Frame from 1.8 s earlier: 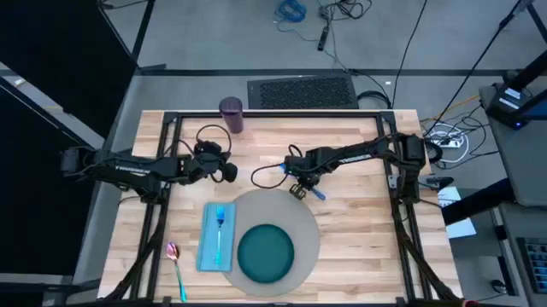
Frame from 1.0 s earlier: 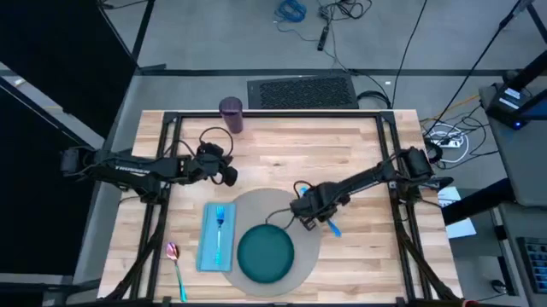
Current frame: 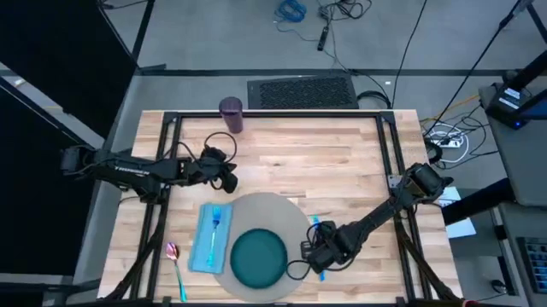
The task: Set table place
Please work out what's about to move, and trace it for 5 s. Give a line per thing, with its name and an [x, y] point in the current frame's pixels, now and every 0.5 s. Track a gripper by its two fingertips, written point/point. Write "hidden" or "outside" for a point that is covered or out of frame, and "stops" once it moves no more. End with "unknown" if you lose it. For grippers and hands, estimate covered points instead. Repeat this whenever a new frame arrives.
iridescent table knife: [319, 247] [319, 244] [319, 243] [324, 240] [329, 238] stops
right gripper: [317, 245]/[320, 245] [317, 242]/[320, 242] [317, 241]/[320, 240] [322, 238]/[326, 238] [327, 237]/[331, 237] [329, 237]/[335, 237] [328, 238]/[337, 238] [329, 240]/[337, 241] [329, 242]/[338, 243] [330, 242]/[335, 243] [328, 242]/[332, 242]

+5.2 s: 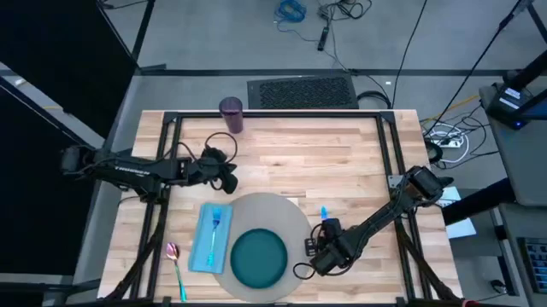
iridescent table knife: [327, 238] [321, 240] [319, 242] stops
right gripper: [325, 242]/[328, 242] [320, 245]/[323, 244] [318, 246]/[321, 246] [318, 247]/[321, 246] [317, 248]/[321, 247] [317, 248]/[321, 247] [313, 249]/[324, 247] [310, 247]/[322, 246] [308, 231]/[319, 228] [306, 222]/[317, 219] [307, 220]/[317, 217]

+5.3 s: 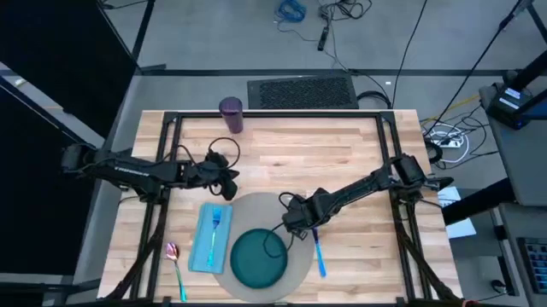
left gripper: [239, 172]/[233, 186] [239, 172]/[233, 186] [239, 172]/[233, 186] [243, 170]/[240, 178] [235, 160]/[234, 163] [225, 194]/[224, 196] [218, 225]/[216, 228] [211, 244]/[208, 248] [205, 260]/[199, 265] [200, 266]/[189, 273] [192, 268]/[178, 276]
right gripper: [308, 220]/[317, 217] [311, 221]/[319, 218] [311, 219]/[319, 217] [305, 211]/[309, 207] [293, 193]/[294, 190] [286, 191]/[286, 189] [287, 207]/[287, 204] [289, 215]/[289, 212] [291, 220]/[291, 217] [292, 224]/[292, 222] [292, 225]/[292, 223]

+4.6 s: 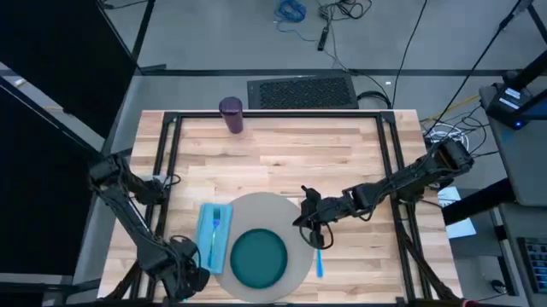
iridescent spoon: hidden hidden hidden [177, 269] [174, 272] [175, 267] [179, 250] [185, 231] [188, 226] stops
left gripper: [199, 267]/[187, 275] [191, 269]/[175, 276] [190, 269]/[174, 276] [187, 269]/[174, 276] [178, 272]/[173, 275] [177, 266]/[174, 268] [182, 249]/[178, 250] [187, 229]/[183, 230] [191, 222]/[187, 223] stops

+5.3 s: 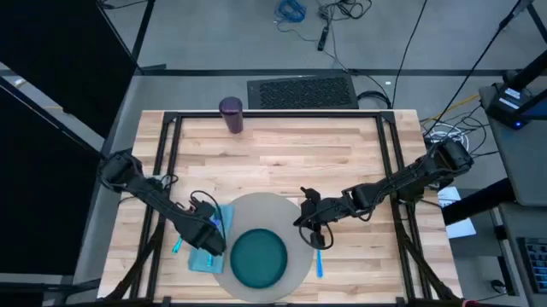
iridescent spoon: [187, 226] [187, 226] [187, 226] [188, 225] [198, 210] [234, 189] [266, 178] [278, 177] [283, 177] [286, 181] [290, 185]
left gripper: [193, 225]/[185, 218] [194, 227]/[185, 220] [193, 227]/[185, 221] [192, 224]/[188, 222] [202, 207]/[198, 206] [236, 186]/[236, 188] [266, 175]/[268, 178] [278, 173]/[280, 175] [283, 174]/[284, 177] [287, 177]/[288, 180] [287, 181]/[292, 188]
right gripper: [293, 225]/[293, 223] [293, 225]/[293, 223] [293, 225]/[293, 223] [293, 225]/[293, 223] [295, 225]/[295, 223] [291, 221]/[291, 219] [289, 205]/[289, 203] [285, 194]/[287, 188] [283, 190]/[286, 181] stops

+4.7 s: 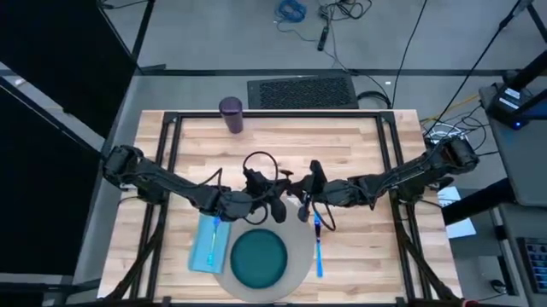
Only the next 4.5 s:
iridescent spoon: [287, 184] [292, 186] [319, 183] [348, 212] [342, 240] [336, 248] [334, 246] stops
left gripper: [288, 179]/[290, 182] [287, 183]/[294, 192] [282, 187]/[289, 198] [266, 191]/[273, 201] [262, 193]/[268, 204] [262, 195]/[268, 205] stops
right gripper: [285, 188]/[287, 185] [286, 187]/[287, 184] [316, 187]/[317, 185] [344, 221]/[346, 218] [339, 252]/[342, 250] [334, 261]/[337, 259] [333, 258]/[336, 256] stops

